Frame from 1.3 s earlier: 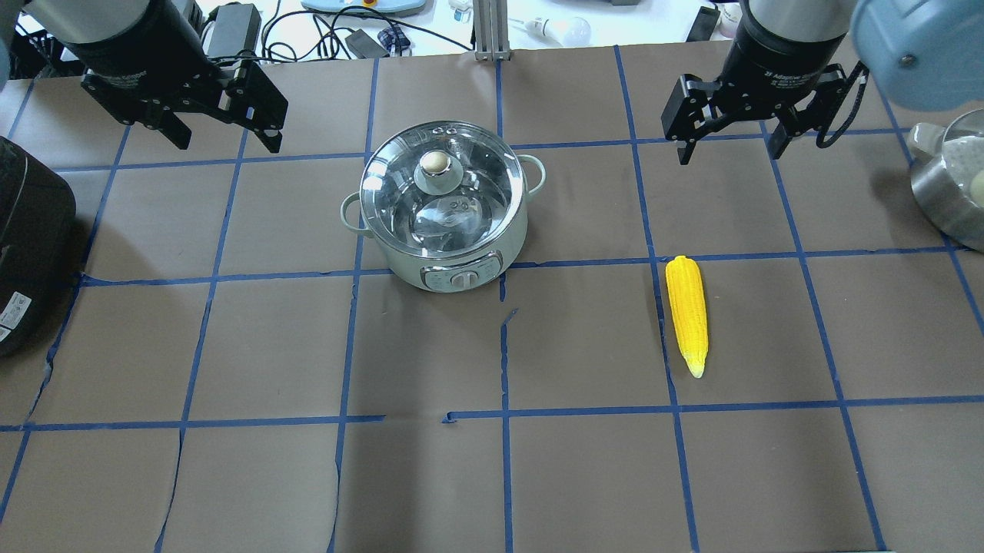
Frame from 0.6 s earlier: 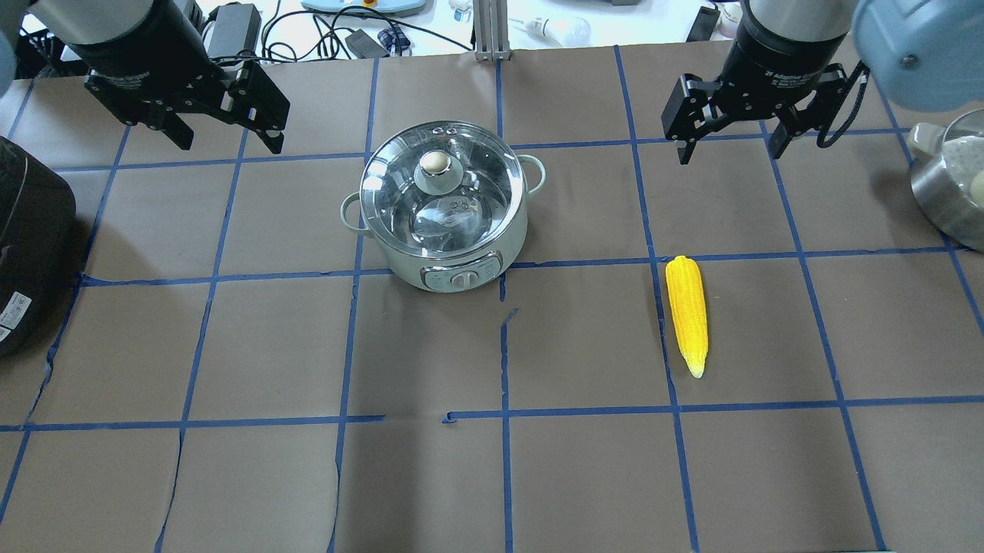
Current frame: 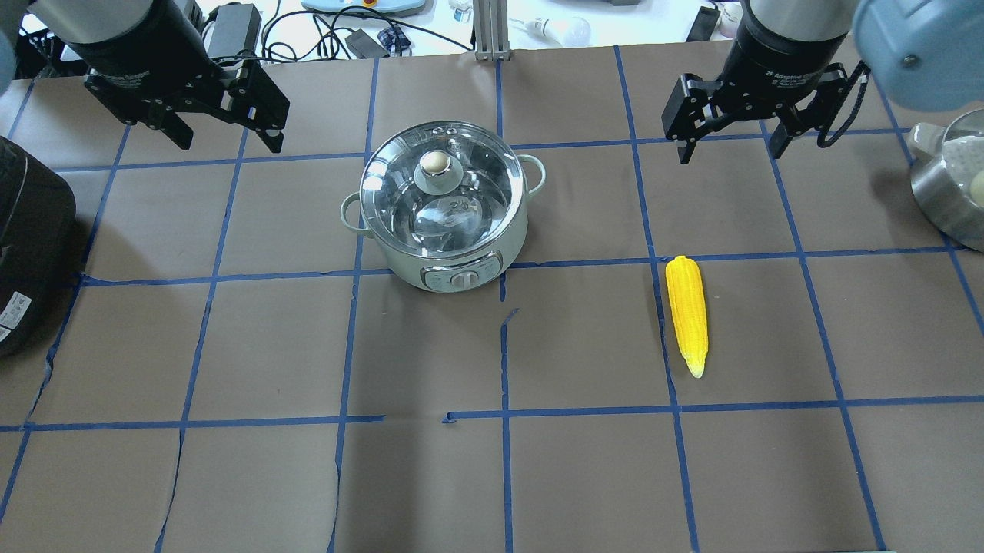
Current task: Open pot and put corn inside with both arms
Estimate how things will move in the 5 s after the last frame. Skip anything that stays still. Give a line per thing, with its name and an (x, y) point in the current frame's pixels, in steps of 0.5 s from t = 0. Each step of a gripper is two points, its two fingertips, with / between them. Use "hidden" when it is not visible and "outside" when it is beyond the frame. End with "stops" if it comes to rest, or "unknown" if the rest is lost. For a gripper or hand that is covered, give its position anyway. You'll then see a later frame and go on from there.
glass pot lid: (441, 187) (441, 187) (441, 187) (441, 187) (441, 187) (441, 187) (441, 187) (441, 187) (420, 171) (364, 152) (275, 153)
yellow corn cob: (687, 313) (687, 313) (687, 313) (687, 313) (687, 313) (687, 313) (687, 313) (687, 313) (687, 313) (690, 308) (679, 281)
robot's left gripper: (195, 144)/(277, 146) (194, 144)/(277, 146) (199, 144)/(280, 145) (286, 96)/(360, 94) (399, 115)/(465, 113) (409, 153)/(470, 152) (409, 170)/(467, 169) (420, 175)/(457, 175) (413, 164)/(446, 165) (352, 134)/(387, 132) (239, 141)/(273, 137)
robot's right gripper: (685, 157)/(768, 153) (685, 157)/(768, 153) (685, 157)/(769, 152) (686, 157)/(769, 153) (682, 201)/(759, 200) (669, 250)/(738, 250) (663, 290)/(723, 287) (669, 306)/(727, 305) (659, 304)/(712, 303) (664, 304)/(704, 304) (683, 271)/(709, 270)

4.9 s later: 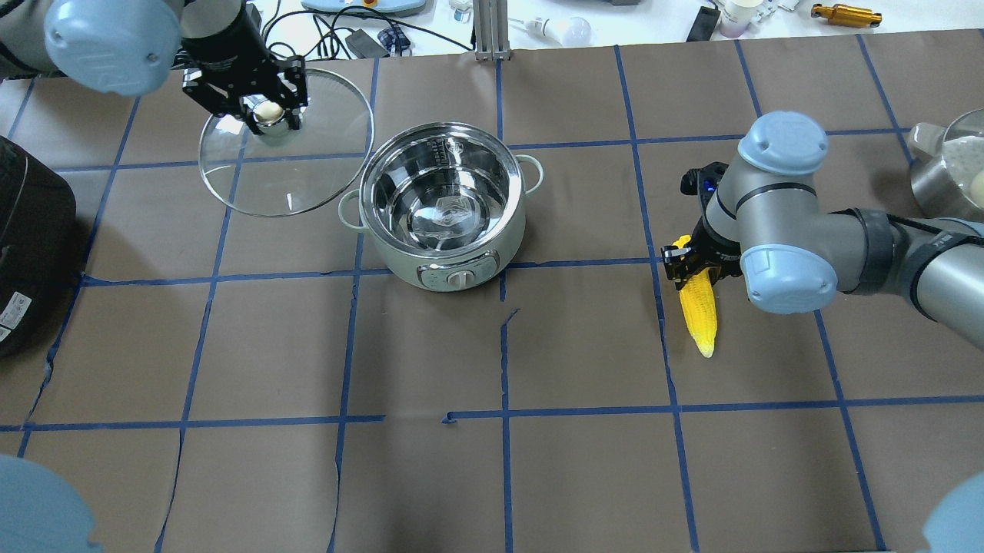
glass pot lid: (286, 143) (241, 184) (198, 224) (198, 242) (201, 253) (205, 260) (210, 265) stops
yellow corn cob: (696, 296) (626, 233) (556, 174) (489, 179) (448, 195) (439, 204) stops
robot's left gripper: (266, 129)/(300, 124) (180, 179)/(212, 176) (176, 215)/(205, 212) (176, 238)/(204, 235) (180, 243)/(208, 242) (185, 251)/(212, 250) (186, 255)/(214, 254) (176, 231)/(223, 230) (210, 154)/(266, 154) (229, 129)/(294, 134) (225, 132)/(293, 136)
robot's right gripper: (679, 285)/(704, 285) (647, 209)/(675, 208) (545, 150)/(568, 151) (472, 151)/(494, 153) (441, 167)/(462, 169) (427, 188)/(447, 188) (409, 184)/(464, 184) (419, 158)/(480, 159) (521, 130)/(588, 131) (635, 162)/(710, 162) (664, 178)/(746, 179)

